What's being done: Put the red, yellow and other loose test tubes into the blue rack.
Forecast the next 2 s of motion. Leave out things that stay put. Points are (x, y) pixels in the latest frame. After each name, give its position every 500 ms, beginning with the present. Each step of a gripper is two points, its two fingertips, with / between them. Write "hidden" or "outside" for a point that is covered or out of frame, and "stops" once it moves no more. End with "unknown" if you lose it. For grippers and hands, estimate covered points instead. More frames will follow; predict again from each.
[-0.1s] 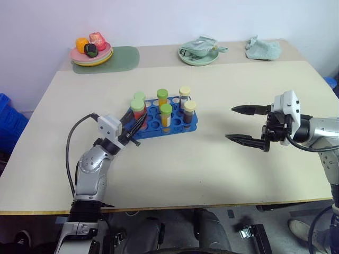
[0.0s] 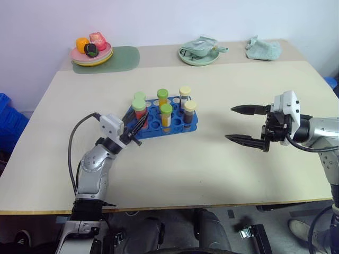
red test tube with pale green cap: (141, 115) (141, 119) (144, 122) stops
left gripper: (134, 107)/(148, 112) (135, 107)/(151, 115) (133, 104)/(154, 117) (111, 108)/(127, 127) (98, 108)/(110, 132)
right gripper: (230, 109)/(225, 135) (230, 109)/(224, 136) (230, 110)/(224, 137) (238, 113)/(232, 139) (242, 115)/(237, 140)

